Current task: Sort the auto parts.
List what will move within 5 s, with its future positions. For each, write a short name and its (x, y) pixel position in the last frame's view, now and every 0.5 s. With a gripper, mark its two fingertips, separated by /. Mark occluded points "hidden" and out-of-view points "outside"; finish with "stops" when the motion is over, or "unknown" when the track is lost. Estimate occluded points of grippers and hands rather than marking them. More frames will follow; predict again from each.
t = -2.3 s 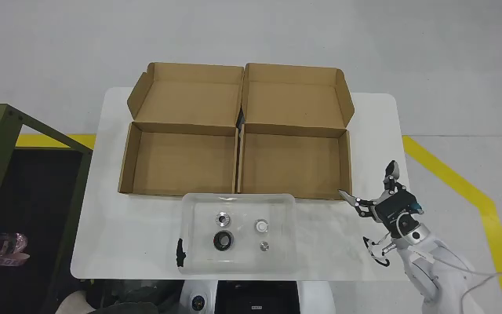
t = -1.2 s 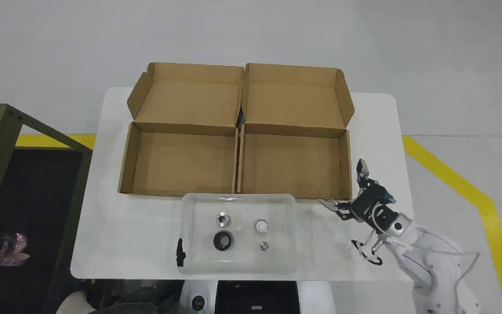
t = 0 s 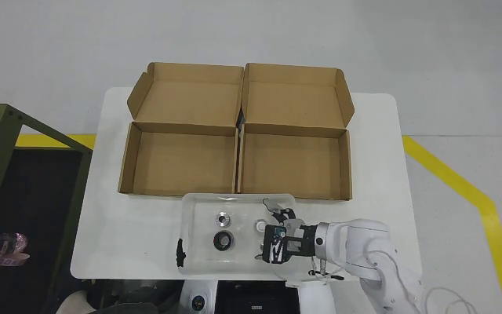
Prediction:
small bottle with white cap: (261, 226) (261, 226) (261, 226) (254, 227) (248, 217) (250, 201) (254, 178) (257, 163) (260, 149) stops
robot's right gripper: (257, 260)/(264, 202) (255, 258)/(261, 203) (253, 241)/(258, 210) (248, 234)/(249, 219) (241, 227)/(242, 210) (243, 209)/(246, 192) (248, 185)/(252, 169) (250, 159)/(255, 145) (253, 151)/(258, 140) (248, 157)/(259, 131) (251, 175)/(268, 124)

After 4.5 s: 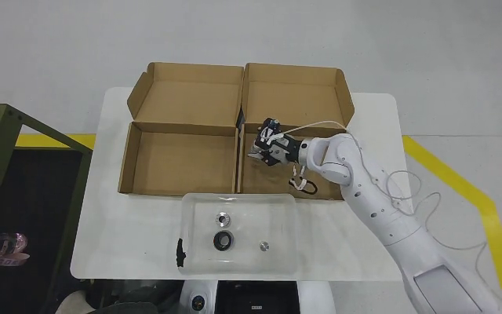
small silver-capped vial: (264, 246) (264, 246) (264, 246) hidden hidden hidden hidden hidden hidden (244, 216) (247, 198)
robot's right gripper: (248, 157)/(259, 131) (251, 175)/(268, 124) (251, 221)/(265, 162) (255, 251)/(264, 192) (262, 265)/(266, 209) (262, 265)/(261, 211) (263, 264)/(261, 215) (260, 243)/(260, 239) (244, 234)/(244, 229) (239, 223)/(239, 218) (243, 204)/(243, 199)

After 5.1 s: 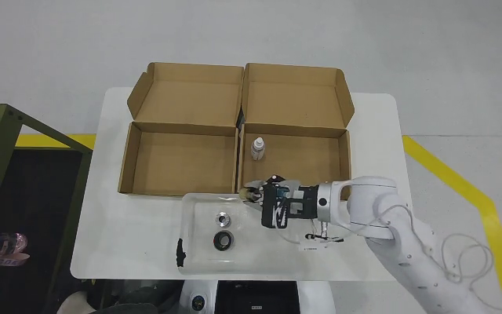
small silver-capped vial: (248, 194) (263, 174) (272, 162) hidden hidden hidden (278, 158) stops
robot's right gripper: (245, 197)/(245, 191) (256, 173)/(257, 168) (269, 160)/(270, 156) (274, 157)/(275, 154) (273, 162)/(276, 152) (272, 161)/(279, 141) (264, 182)/(272, 156) (243, 216)/(246, 187) (230, 232)/(231, 204) stops

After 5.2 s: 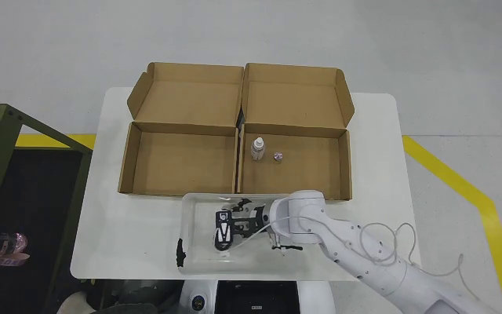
silver metal bushing: hidden hidden hidden hidden (211, 206) (211, 184) (211, 167) hidden hidden hidden hidden
robot's right gripper: (227, 229)/(227, 206) (222, 229)/(221, 206) (219, 225)/(218, 211) (212, 227)/(211, 211) (205, 216)/(206, 198) (205, 191)/(209, 173) (204, 171)/(208, 155) (203, 159)/(207, 144) (205, 157)/(210, 144) (208, 158)/(212, 145) (202, 162)/(208, 139)

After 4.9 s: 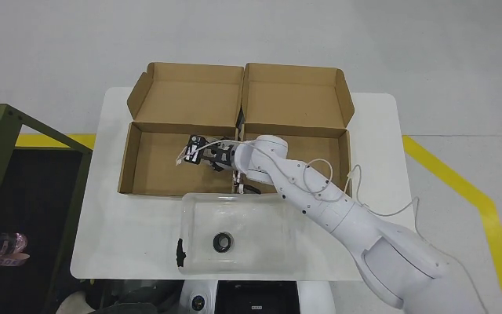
black ring bearing: (223, 242) (223, 242) (223, 242) (223, 242) (223, 242) (223, 242) (221, 241) (214, 237) (209, 230) (206, 217) (204, 204)
robot's right gripper: (205, 162)/(211, 141) (193, 167)/(199, 141) (196, 208)/(201, 173) (209, 244)/(211, 204) (218, 256)/(218, 217) (220, 260)/(220, 218) (219, 256)/(217, 219) (213, 248)/(211, 225) (206, 241)/(205, 217) (204, 230)/(204, 204) (201, 215)/(202, 189)

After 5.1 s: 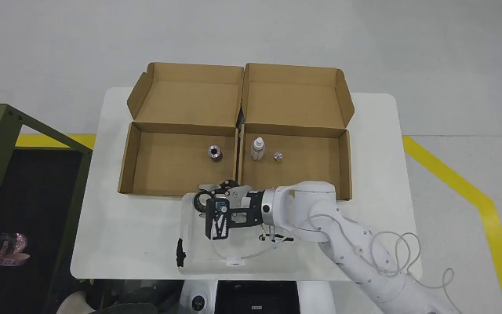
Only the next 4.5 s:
black ring bearing: (204, 202) (205, 186) (205, 175) (205, 167) (209, 170) stops
robot's right gripper: (201, 213)/(202, 187) (201, 198)/(204, 172) (201, 182)/(205, 158) (201, 178)/(205, 156) (204, 179)/(208, 158) (206, 181)/(209, 161) (206, 182)/(210, 162) (207, 182)/(210, 159) (202, 176)/(206, 149) (213, 183)/(223, 146)

